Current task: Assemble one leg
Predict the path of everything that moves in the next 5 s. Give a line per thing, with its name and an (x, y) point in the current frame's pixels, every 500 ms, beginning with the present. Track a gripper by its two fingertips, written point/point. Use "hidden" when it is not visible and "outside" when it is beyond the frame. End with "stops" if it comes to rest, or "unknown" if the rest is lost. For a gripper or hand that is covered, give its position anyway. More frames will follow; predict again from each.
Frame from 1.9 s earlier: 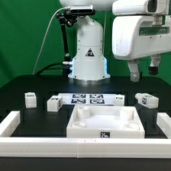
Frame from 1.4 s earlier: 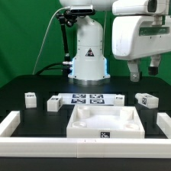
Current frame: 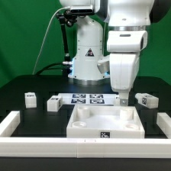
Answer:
white square tabletop: (106, 122) (106, 122) (106, 122) (105, 123) (104, 124) (104, 126) (108, 127) (116, 127) (126, 127) (131, 127) (131, 127)
gripper: (124, 105)/(126, 97) (118, 107)/(117, 98) (112, 111)/(111, 102) (108, 120)/(109, 110) (108, 118)/(109, 113) (108, 116)/(108, 115) (108, 117)/(108, 116) (113, 117)/(113, 116) (125, 118)/(125, 117) (127, 118)/(126, 116) (128, 123)/(124, 112)

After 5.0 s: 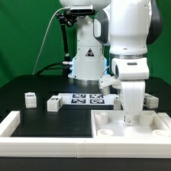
gripper: (128, 123)/(124, 112) (128, 121)/(125, 111) (133, 100)/(132, 93) (129, 102)/(136, 95) (140, 99)/(157, 94) (145, 98)/(162, 93) (145, 96)/(162, 92) (142, 101)/(158, 96) (138, 103)/(154, 99) (143, 102)/(150, 100) (143, 102)/(150, 100)

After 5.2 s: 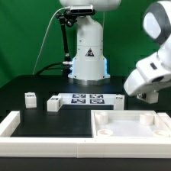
white table leg with tags: (147, 96) (147, 93) (146, 90) (145, 88) (143, 87) (151, 86) (157, 85) (159, 87) (164, 96) (168, 104) (168, 110)
gripper: (143, 95)/(151, 93) (144, 87)/(151, 86) (144, 91)/(152, 89) (141, 88)/(149, 86) (137, 88)/(145, 87) (148, 87)/(157, 86) (151, 87)/(160, 86) (151, 89)/(162, 87) (152, 91)/(163, 89) (161, 98)/outside (163, 109)/outside

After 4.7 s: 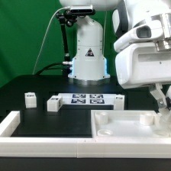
white square tabletop: (131, 127) (131, 127) (130, 127) (128, 126) (123, 125) stops
white table leg with tags: (169, 107) (167, 112) (165, 115) (162, 115) (151, 115) stops
gripper: (166, 107)/outside (162, 111)/outside (159, 116)/(169, 115) (155, 118)/(166, 116) (143, 118)/(155, 117) (137, 120)/(161, 117) (136, 120)/(162, 117) (137, 111)/(163, 109) (139, 114)/(166, 108) (140, 114)/(167, 107) (145, 114)/(159, 110)

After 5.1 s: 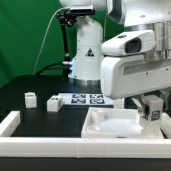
white square tabletop: (123, 125) (124, 126) (131, 126) (132, 127) (133, 127) stops
white table leg with tags: (151, 115) (153, 115) (157, 116) (159, 116) (161, 117) (161, 117) (161, 117) (162, 117) stops
gripper: (146, 114)/(158, 111) (147, 114)/(161, 111) (150, 114)/(165, 112) (153, 113)/(167, 114) (152, 113)/(167, 114) (146, 113)/outside (148, 115)/outside (153, 116)/outside (156, 115)/(169, 113) (153, 114)/(168, 114) (156, 114)/(167, 115)

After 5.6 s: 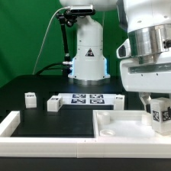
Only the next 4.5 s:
gripper: (152, 113)/outside (147, 114)/outside (147, 116)/outside (152, 116)/outside (155, 116)/(169, 114) (155, 116)/(168, 116) (156, 115)/(165, 116) (147, 115)/(169, 116) (146, 115)/outside (149, 113)/outside

